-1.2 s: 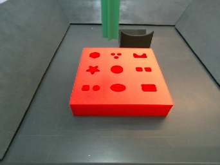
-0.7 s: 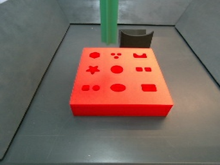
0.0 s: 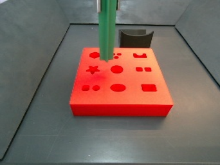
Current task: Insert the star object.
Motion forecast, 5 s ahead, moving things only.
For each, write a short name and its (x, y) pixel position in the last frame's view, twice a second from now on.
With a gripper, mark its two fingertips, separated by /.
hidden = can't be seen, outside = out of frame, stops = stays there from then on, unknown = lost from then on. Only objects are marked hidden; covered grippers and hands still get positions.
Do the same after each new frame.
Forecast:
green star-shaped peg: (107, 28) (101, 31) (92, 34) (95, 40) (98, 39) (96, 36) (96, 35) (96, 39) (94, 42) (92, 42) (97, 43)
gripper: (114, 9)/(98, 11) (106, 14)/(90, 16) (98, 18)/(82, 21) (100, 24)/(85, 27) (107, 26)/(93, 29) (99, 18)/(84, 21) (103, 19)/(87, 22) (102, 23)/(86, 26) (102, 28)/(86, 31) (99, 28)/(83, 31) (105, 29)/(89, 31)

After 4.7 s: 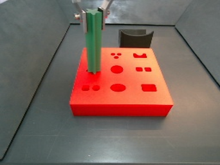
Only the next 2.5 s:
green star-shaped peg: (94, 42) (99, 43) (89, 42) (90, 43) (90, 47) (91, 58)
gripper: (100, 28)/(85, 31) (105, 29)/(89, 31) (96, 29)/(79, 31) (98, 29)/(81, 30) (98, 34)/(81, 35) (100, 47)/(85, 48)

